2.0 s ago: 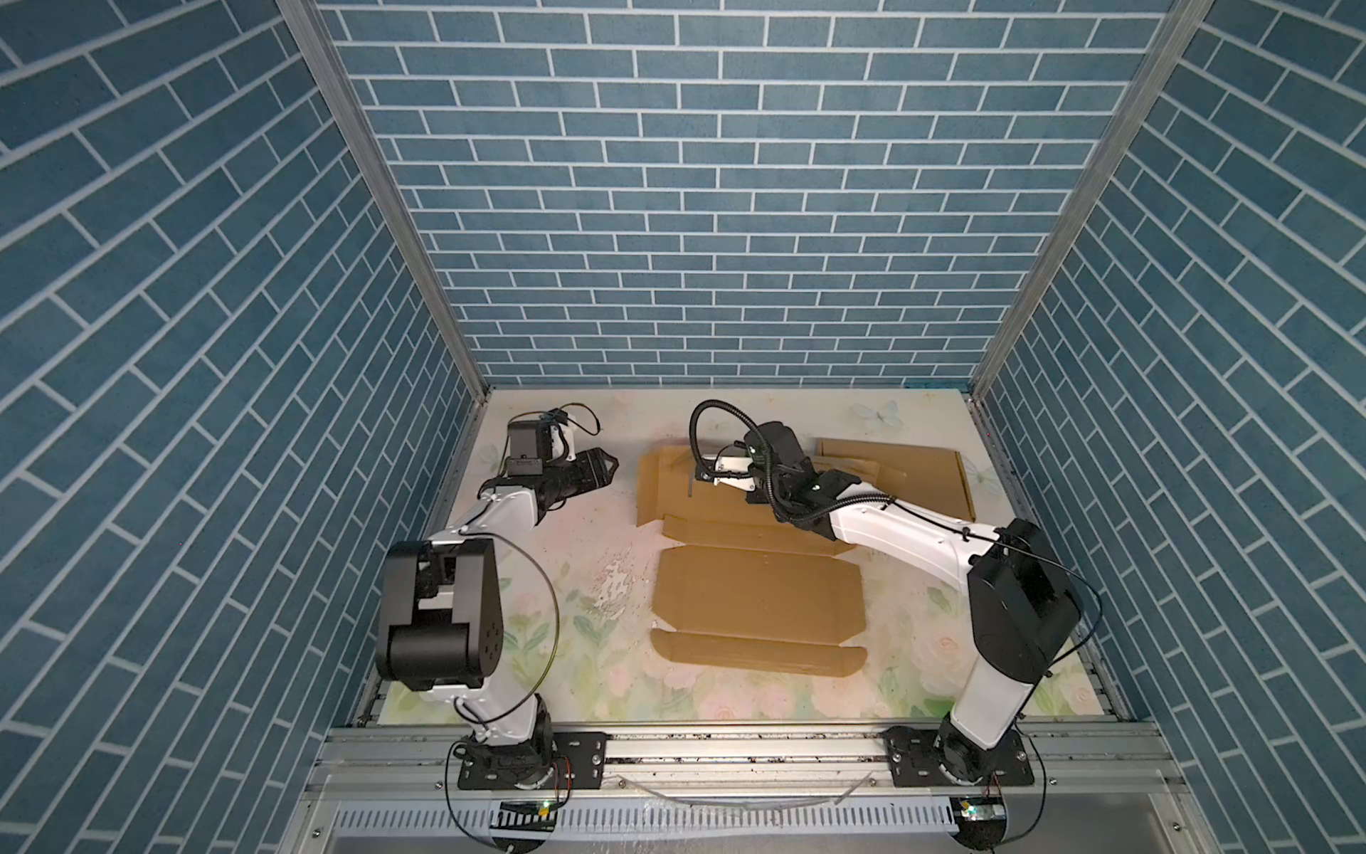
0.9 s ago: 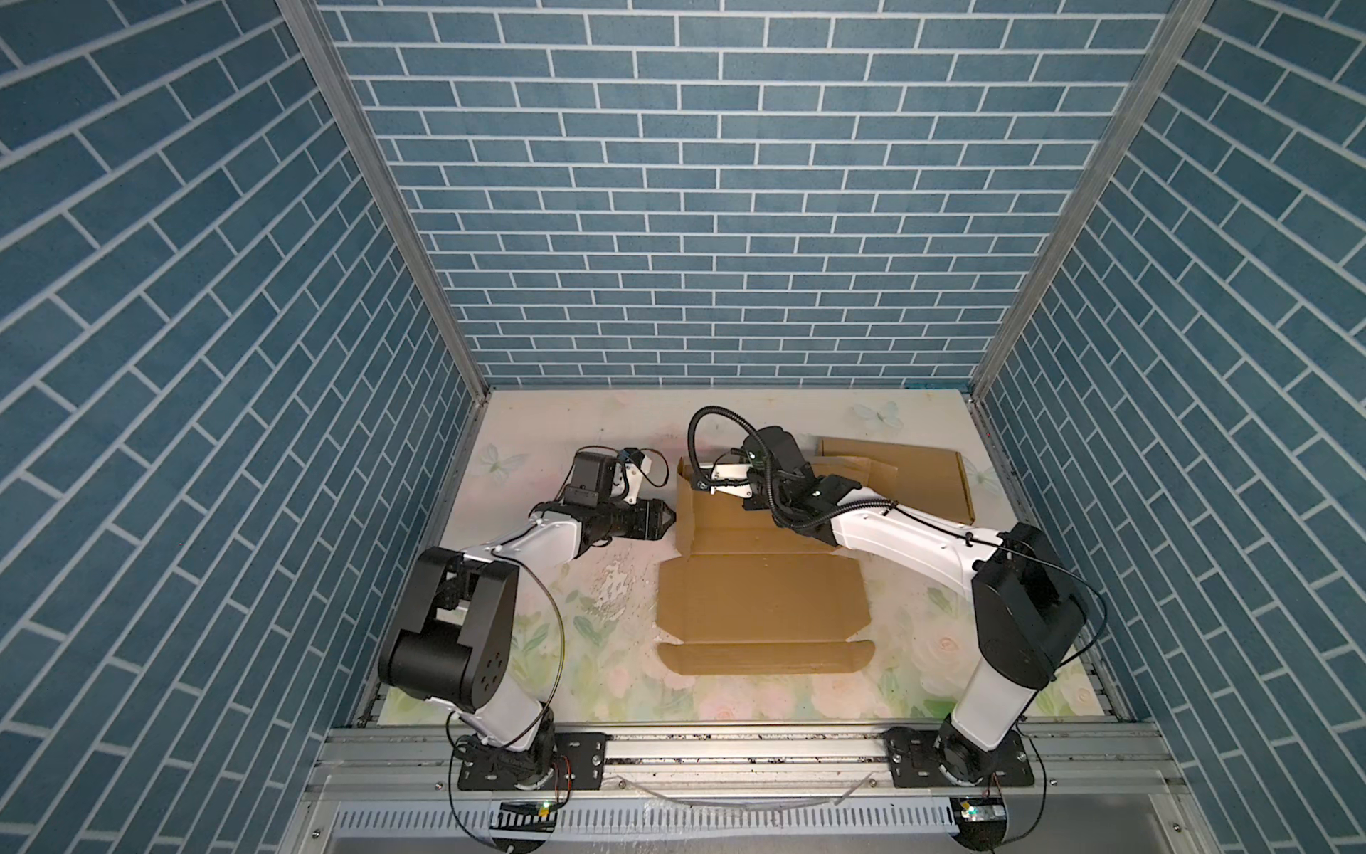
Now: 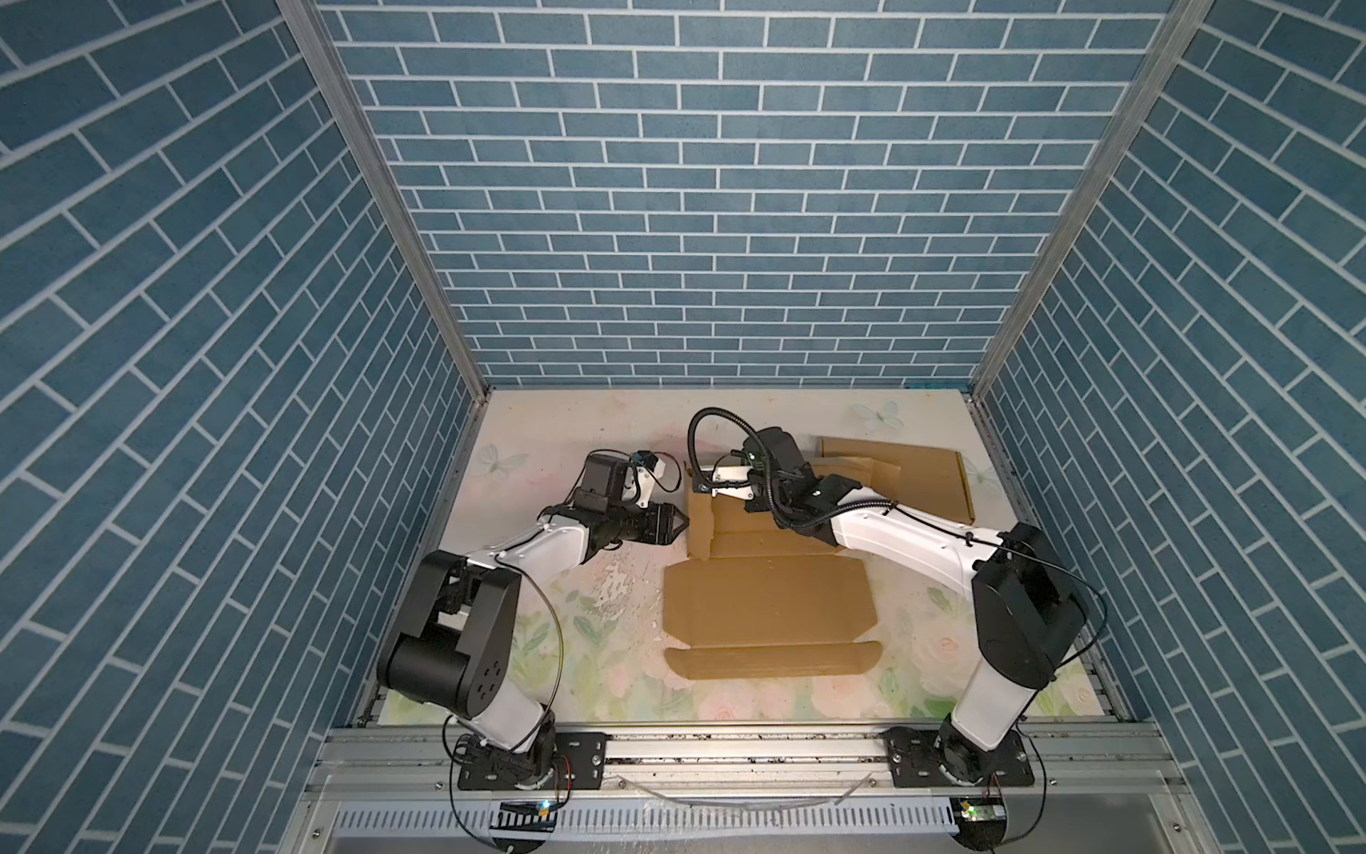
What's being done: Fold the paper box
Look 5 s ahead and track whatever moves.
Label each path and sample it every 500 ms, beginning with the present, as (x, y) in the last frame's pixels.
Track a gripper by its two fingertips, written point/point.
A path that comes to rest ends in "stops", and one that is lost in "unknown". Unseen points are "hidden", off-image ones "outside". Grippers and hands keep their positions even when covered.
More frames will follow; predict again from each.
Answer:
robot's left gripper: (663, 518)/(688, 522) (664, 517)/(689, 521) (669, 504)/(696, 510) (672, 498)/(692, 503) (677, 496)/(686, 498) (675, 495)/(677, 495) (668, 499)/(670, 499) (665, 502)/(668, 503) (655, 515)/(666, 516) stops
robot's right gripper: (744, 464)/(744, 463) (743, 465)/(743, 465) (743, 466)/(743, 466) (743, 467)/(743, 466) (741, 467)/(741, 467) (740, 473)/(741, 466) (745, 485)/(750, 465) (742, 477)/(743, 475) (738, 479)/(738, 479) (737, 480)/(738, 480) (741, 503)/(747, 482)

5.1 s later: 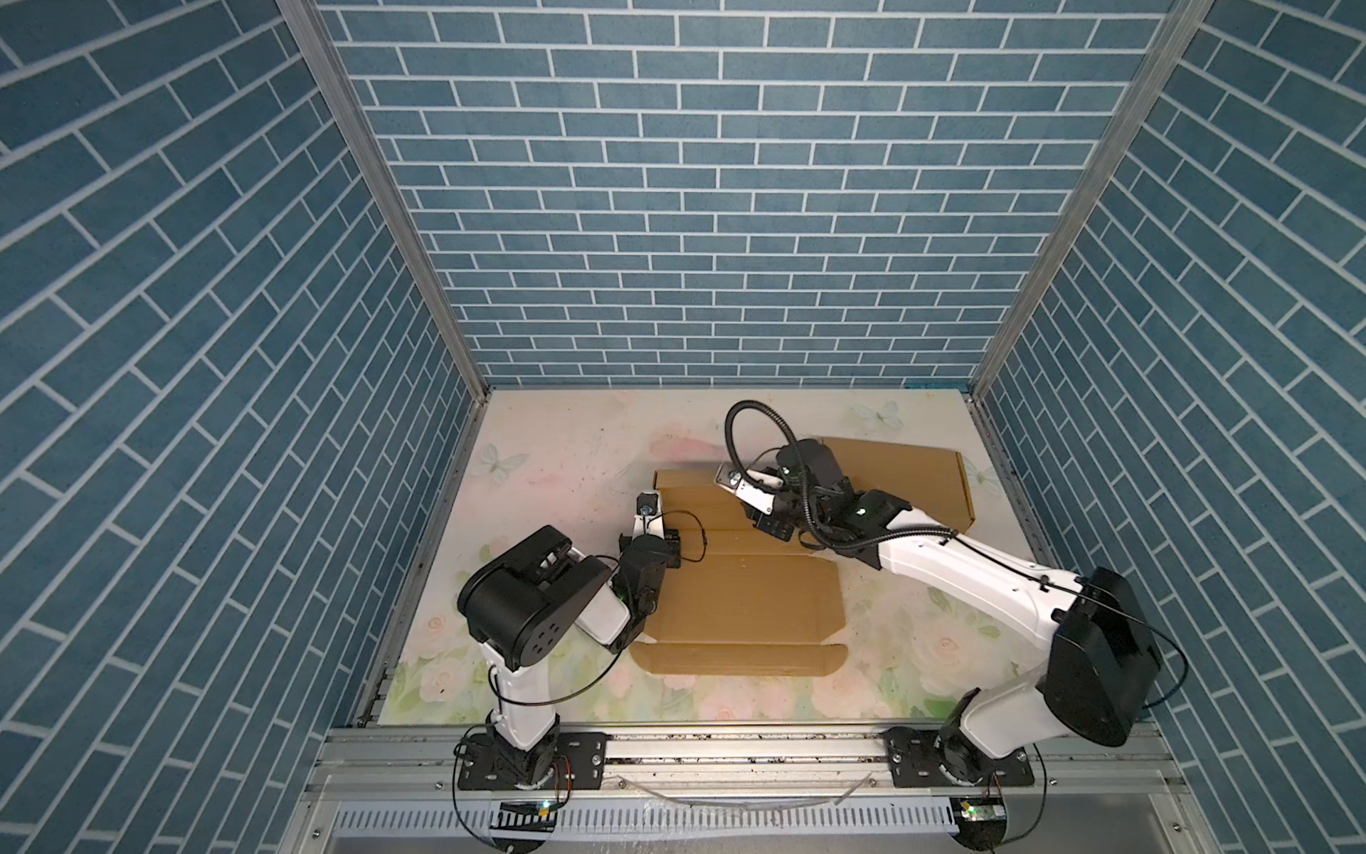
robot's right gripper: (744, 501)/(753, 480) (748, 440)/(755, 439) (749, 470)/(756, 470) (750, 470)/(759, 470) (811, 476)/(845, 482) (792, 484)/(823, 490) (791, 475)/(815, 484) (851, 522)/(864, 527) (853, 509)/(882, 502) (849, 498)/(849, 498) (835, 506)/(835, 506)

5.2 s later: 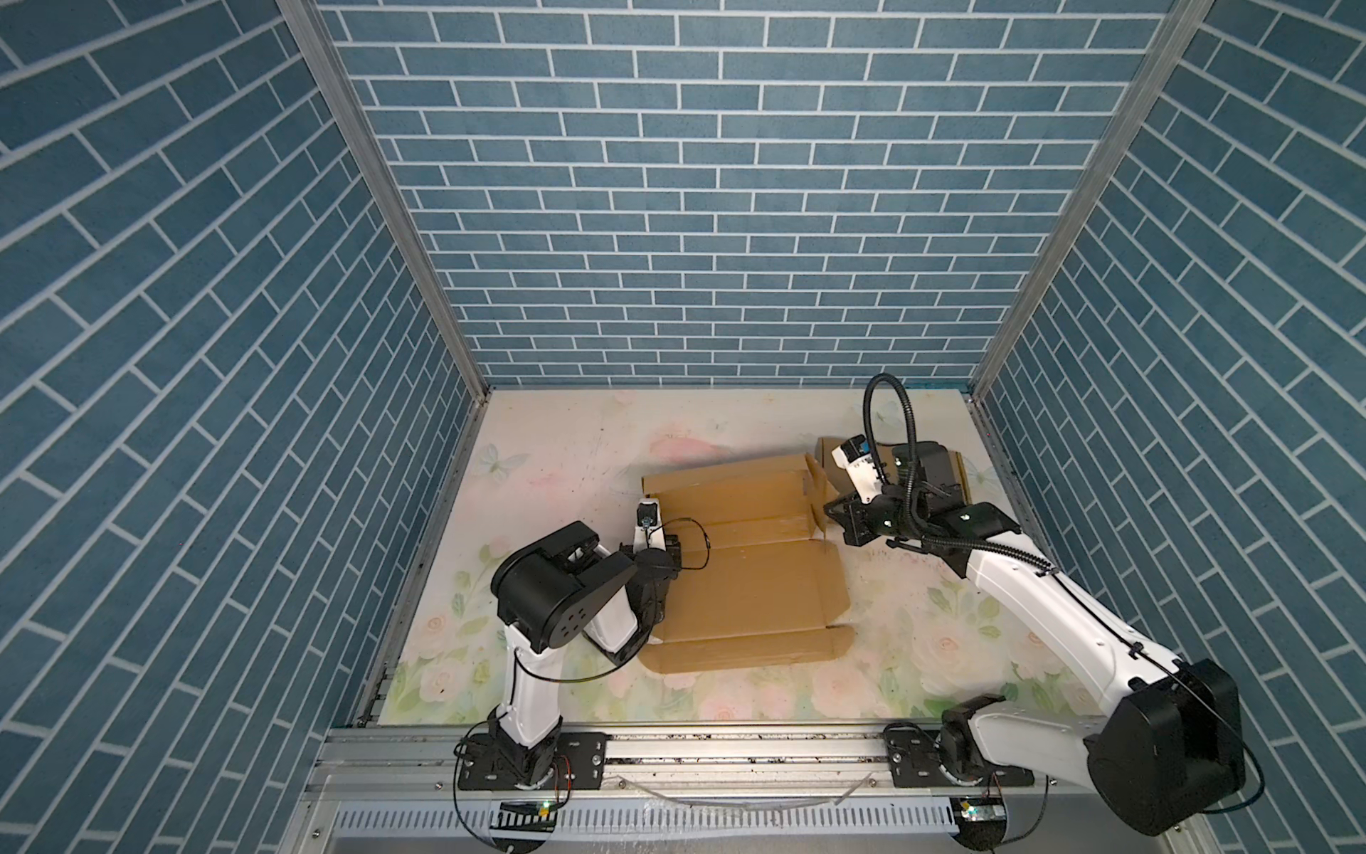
robot's right gripper: (825, 508)/(825, 508) (802, 517)/(802, 517) (814, 510)/(830, 503) (833, 472)/(854, 473) (815, 480)/(840, 487) (809, 486)/(825, 493) (854, 456)/(872, 463) (835, 497)/(857, 494) (813, 509)/(834, 499) (808, 520)/(826, 511) (799, 520)/(820, 510)

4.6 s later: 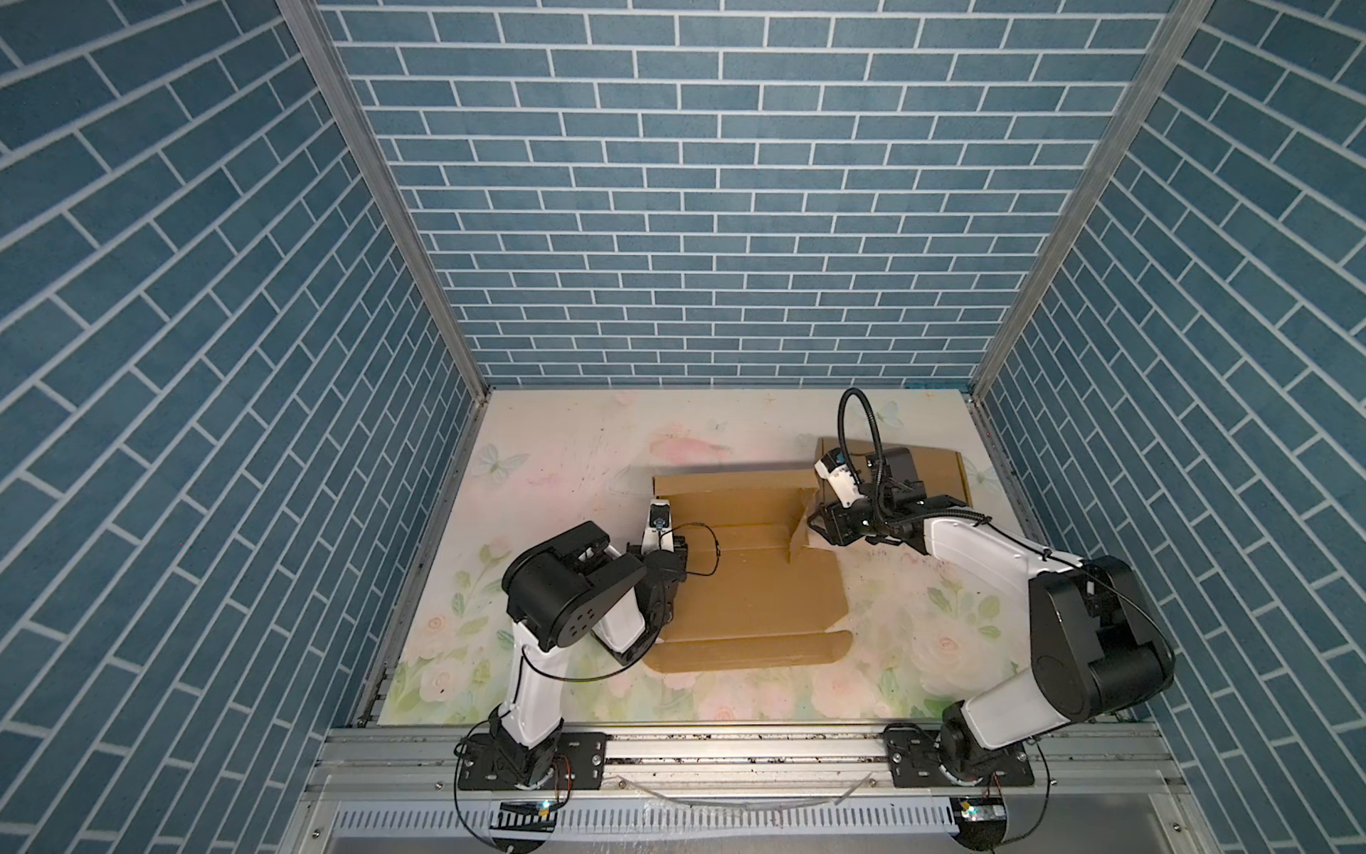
robot's left gripper: (657, 519)/(660, 519) (657, 519)/(659, 519) (657, 519)/(660, 519) (658, 519)/(660, 519) (658, 520)/(661, 520) (663, 521)/(666, 522) (664, 536)/(667, 536) (667, 610)/(675, 610) (651, 615)/(678, 616) (637, 565)/(670, 568) (664, 507)/(695, 511)
robot's right gripper: (806, 522)/(825, 513) (799, 520)/(820, 510) (793, 536)/(811, 524) (802, 500)/(821, 490) (808, 485)/(817, 483) (815, 485)/(816, 484) (823, 496)/(825, 496) (811, 538)/(817, 536) (786, 518)/(810, 512) (807, 474)/(832, 473) (900, 527)/(928, 530)

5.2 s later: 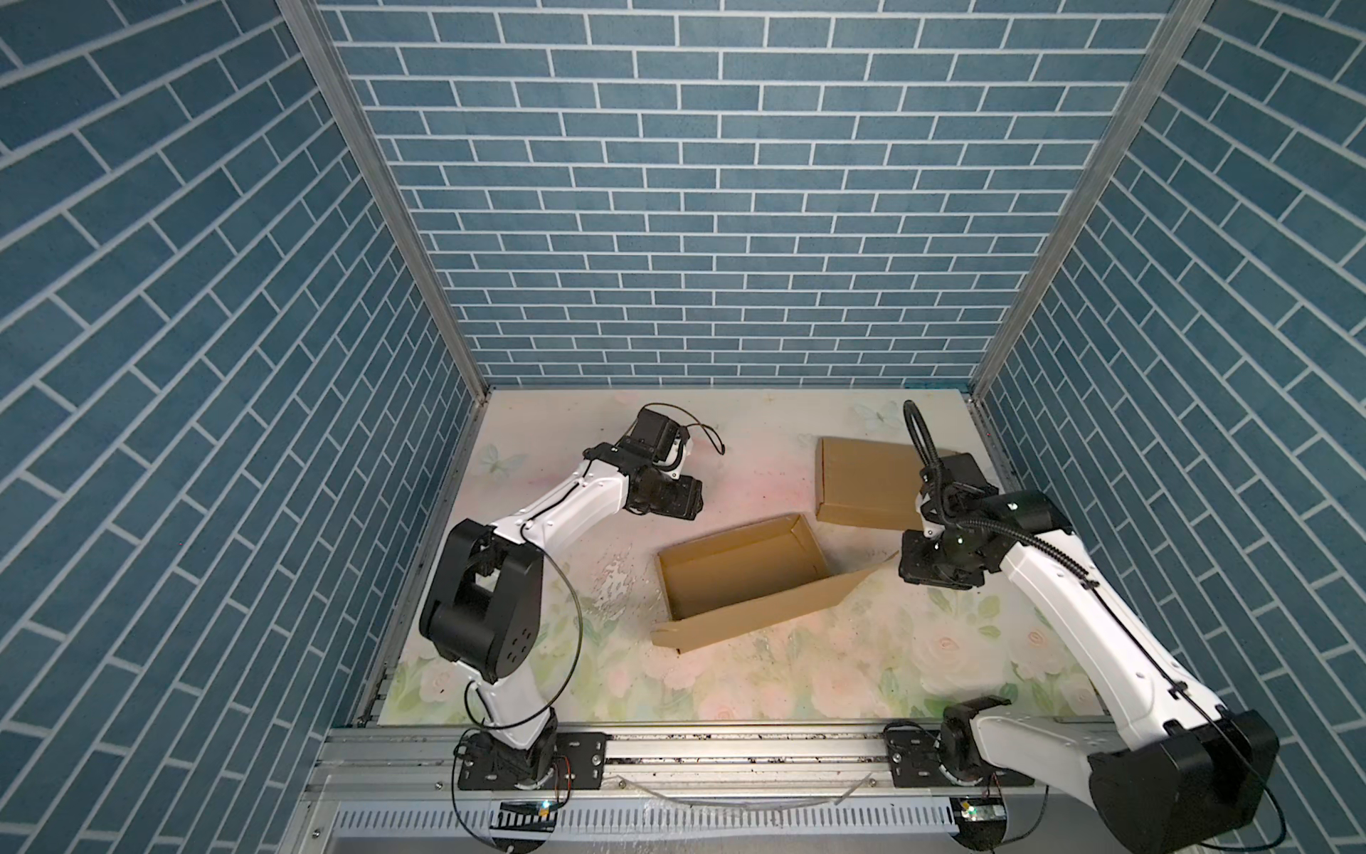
brown foldable cardboard box: (756, 581) (749, 577) (724, 568) (713, 561) (715, 559) (715, 559) (734, 555) (734, 521) (733, 514) stops
robot's left gripper: (670, 501)/(700, 506) (667, 523)/(694, 527) (621, 540)/(648, 538) (618, 564)/(644, 556) (609, 504)/(640, 501) (572, 478)/(626, 477) (571, 479)/(615, 477) (572, 480)/(615, 478) (577, 494)/(617, 488) (582, 491)/(621, 487) (609, 451)/(643, 461)
robot's right gripper: (902, 572)/(929, 576) (859, 596)/(882, 601) (801, 519)/(822, 524) (750, 449)/(769, 453) (810, 447)/(834, 453) (762, 466)/(784, 468) (770, 464)/(771, 464) (754, 429)/(754, 428) (713, 424)/(714, 421) (699, 434)/(705, 412) (779, 389)/(799, 373)

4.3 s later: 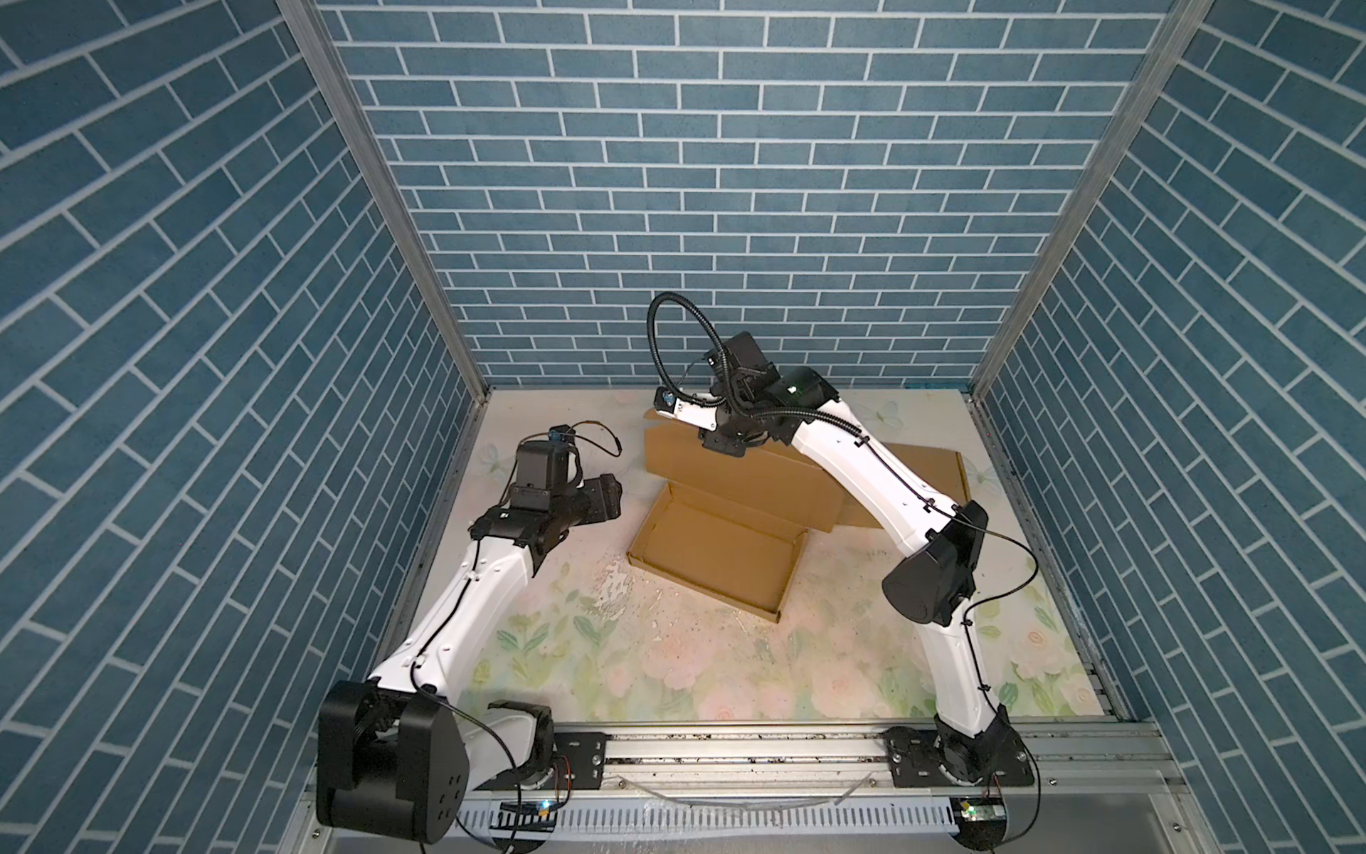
brown foldable cardboard box: (732, 510) (733, 509) (734, 507) (734, 506) (734, 506) (734, 506) (736, 495) (730, 478) (734, 465) (734, 472) (734, 478)
robot's left gripper: (580, 493)/(619, 487) (595, 472)/(633, 476) (617, 440)/(646, 452) (631, 431)/(654, 448) (641, 435)/(658, 449) (647, 433)/(657, 442) (655, 432)/(659, 436) (649, 433)/(650, 434) (653, 444)/(654, 445) (656, 450)/(657, 450) (664, 454)/(665, 454)
robot's right gripper: (702, 433)/(705, 417) (726, 401)/(741, 379) (837, 446)/(860, 436) (833, 508)/(855, 499) (830, 497)/(851, 488) (826, 491)/(834, 487) (829, 485)/(830, 485) (821, 454)/(822, 454) (805, 427)/(805, 426) (807, 439)/(808, 439) (808, 446)/(809, 446)

